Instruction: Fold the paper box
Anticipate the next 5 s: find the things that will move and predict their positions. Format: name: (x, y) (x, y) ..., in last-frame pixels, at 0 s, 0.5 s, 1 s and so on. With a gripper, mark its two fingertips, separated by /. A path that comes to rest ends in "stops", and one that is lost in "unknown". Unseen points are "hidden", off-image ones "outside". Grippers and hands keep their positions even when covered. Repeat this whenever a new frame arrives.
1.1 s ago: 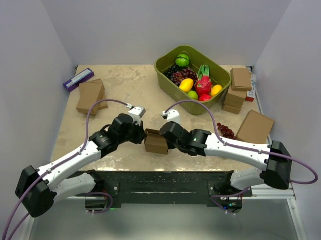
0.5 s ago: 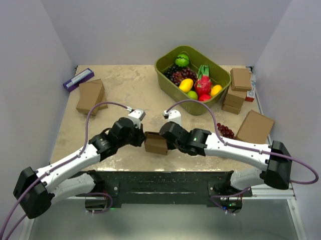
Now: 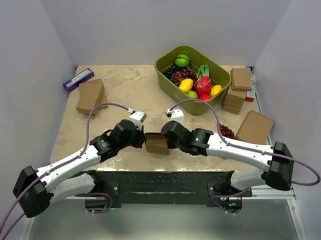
small brown cardboard box: (157, 143) (159, 144) (160, 144) (161, 145) (161, 145) (161, 145) (161, 145) (160, 148) stops
robot's left gripper: (146, 138)/(146, 139) (147, 140)/(147, 140) (149, 141)/(149, 141) (149, 141)/(149, 141) (142, 138)/(154, 144) (144, 125)/(156, 131) (144, 130)/(153, 133) (143, 139)/(150, 142) (140, 132)/(151, 136) (140, 145)/(150, 147) (141, 149)/(150, 151)
robot's right gripper: (168, 139)/(168, 139) (168, 138)/(168, 138) (172, 142)/(172, 142) (172, 145)/(174, 144) (170, 143)/(183, 141) (171, 128)/(184, 129) (170, 131)/(179, 132) (174, 141)/(180, 141) (171, 135)/(181, 135) (169, 138)/(176, 138) (171, 143)/(176, 143)

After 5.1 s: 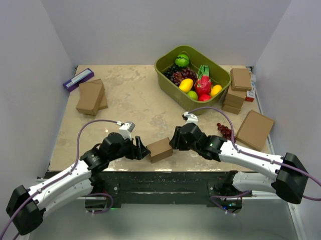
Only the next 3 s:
small brown cardboard box: (160, 150) (159, 150) (162, 147) (163, 135) (162, 138) (160, 145) (164, 145)
robot's left gripper: (141, 149)/(150, 151) (146, 151)/(151, 152) (150, 147)/(153, 148) (153, 128)/(157, 130) (151, 134)/(155, 137) (148, 140)/(153, 144) (149, 146)/(155, 151)
robot's right gripper: (171, 143)/(176, 143) (170, 143)/(172, 143) (172, 142)/(173, 142) (173, 133)/(173, 133) (171, 135)/(172, 135) (168, 148)/(170, 148) (168, 161)/(173, 159)

